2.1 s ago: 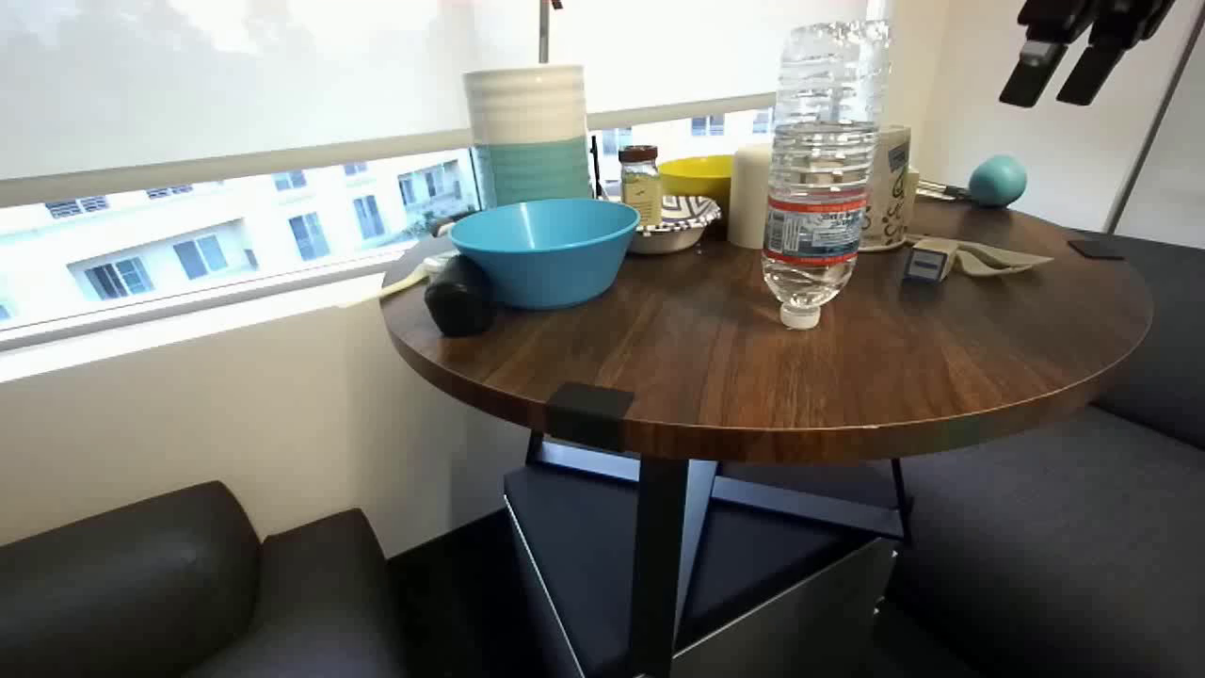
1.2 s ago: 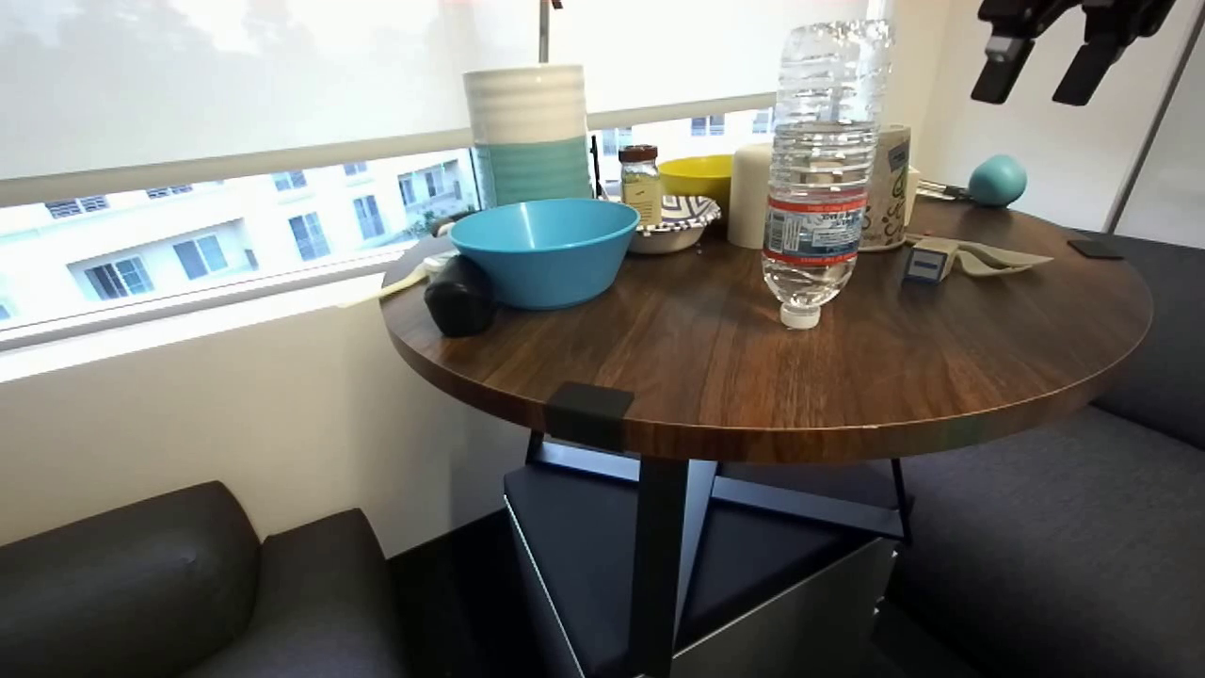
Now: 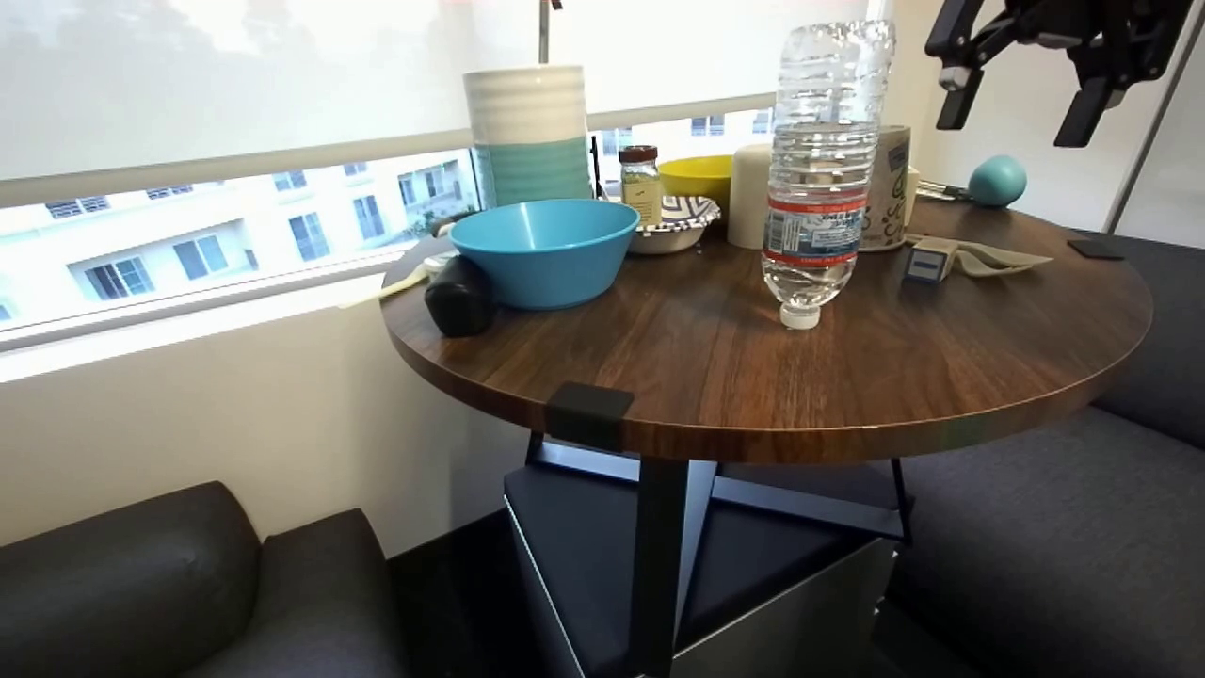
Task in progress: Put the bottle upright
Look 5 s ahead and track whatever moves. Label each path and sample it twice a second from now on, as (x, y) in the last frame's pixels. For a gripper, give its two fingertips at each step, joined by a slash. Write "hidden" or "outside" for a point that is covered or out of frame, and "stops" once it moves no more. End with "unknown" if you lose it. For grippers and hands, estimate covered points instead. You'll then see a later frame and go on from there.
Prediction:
gripper: (1066, 146)/(954, 132) (1039, 169)/(915, 140) (983, 179)/(861, 152) (926, 207)/(808, 185) (895, 220)/(779, 196) (897, 235)/(776, 213) (900, 231)/(773, 212) (887, 237)/(765, 218) (872, 244)/(770, 228) (854, 245)/(778, 232) (838, 246)/(775, 234)

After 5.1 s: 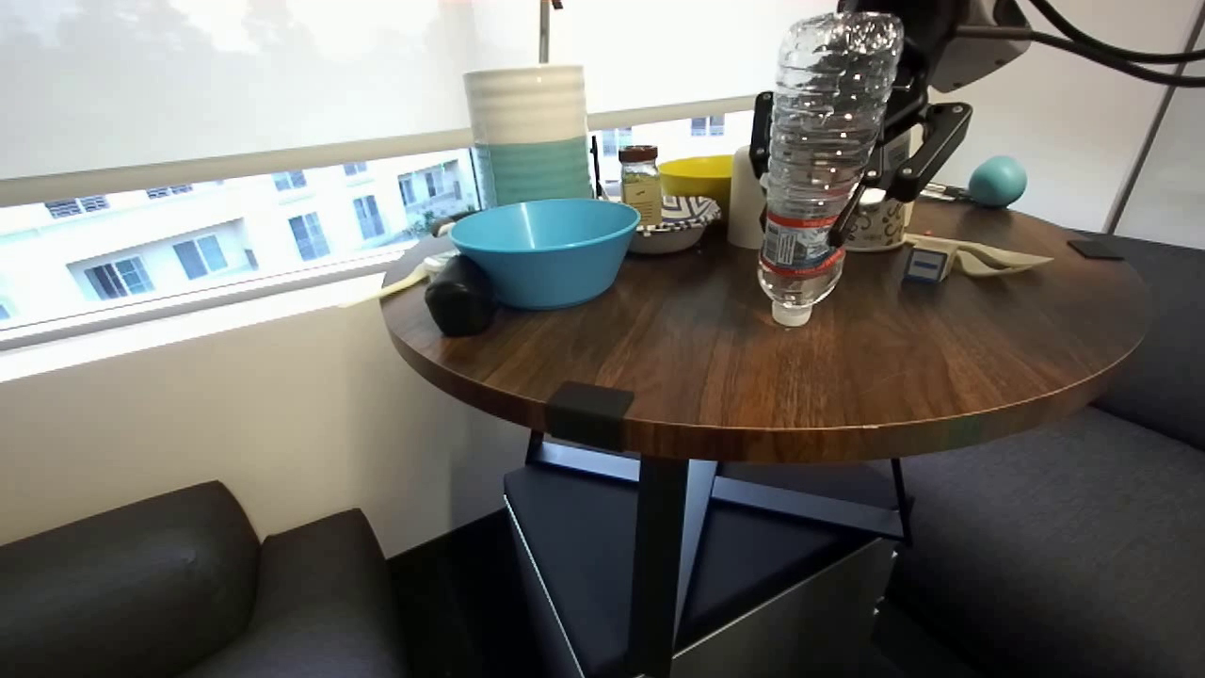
clear plastic water bottle: (819, 162) (831, 160) (846, 172) (847, 225) (842, 279) (836, 288) (829, 296) stops
gripper: (836, 247)/(774, 234) (844, 243)/(782, 232) (859, 246)/(794, 239) (868, 265)/(807, 258) (907, 272)/(797, 258) (906, 259)/(786, 242) (886, 240)/(781, 219) (884, 240)/(787, 219) (886, 250)/(793, 224) (886, 266)/(800, 243) (870, 270)/(821, 258)

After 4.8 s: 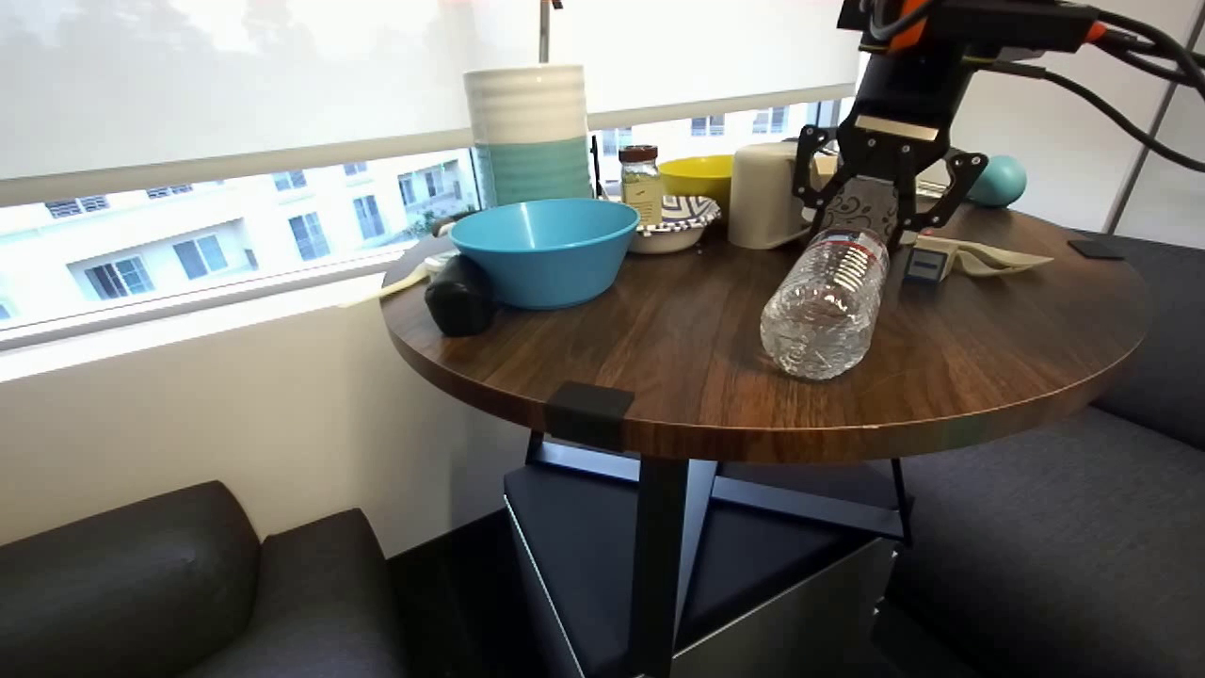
clear plastic water bottle: (828, 298) (832, 298) (827, 287) (821, 276) (806, 244) (790, 211) (774, 182) (760, 176) (742, 163) (742, 163) (744, 177)
gripper: (879, 269)/(810, 252) (866, 267)/(827, 257) (862, 261)/(828, 253) (848, 216)/(813, 208) (851, 154)/(815, 148) (813, 99)/(778, 91) (780, 64)/(747, 57) (756, 36)/(728, 30) (736, 30)/(710, 25) (735, 29)/(710, 27) (734, 55)/(711, 54)

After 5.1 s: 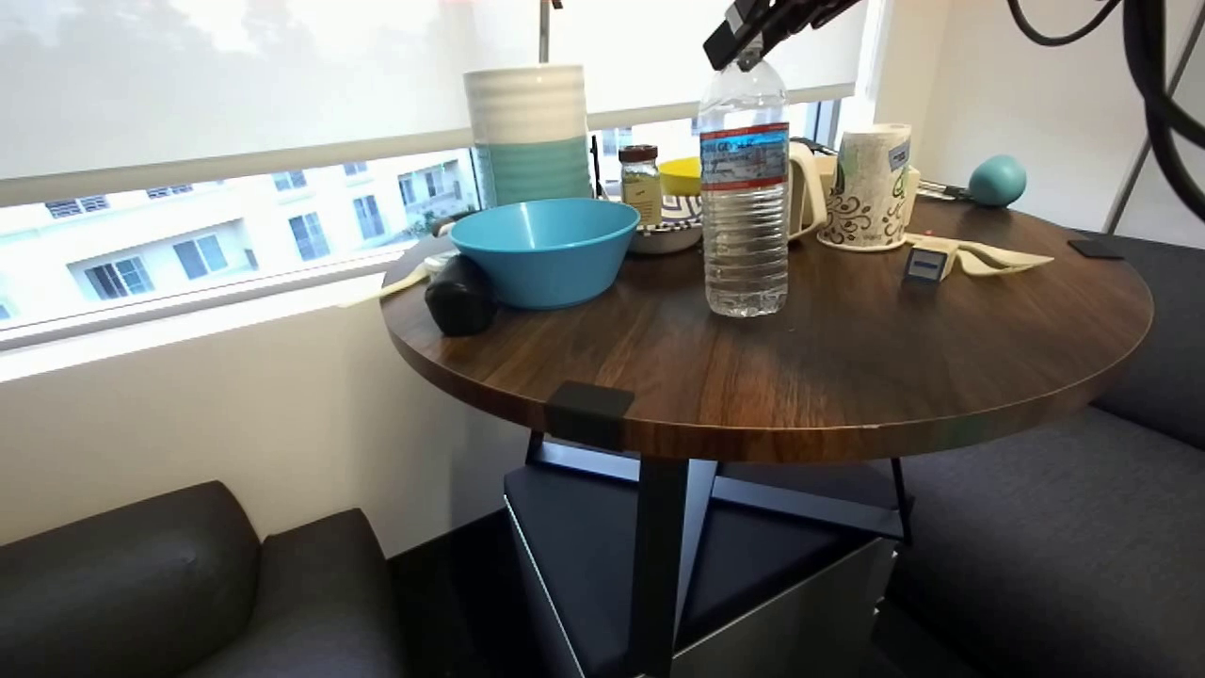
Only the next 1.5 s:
gripper: (735, 57)/(711, 56) (759, 40)/(704, 37) (816, 11)/outside outside

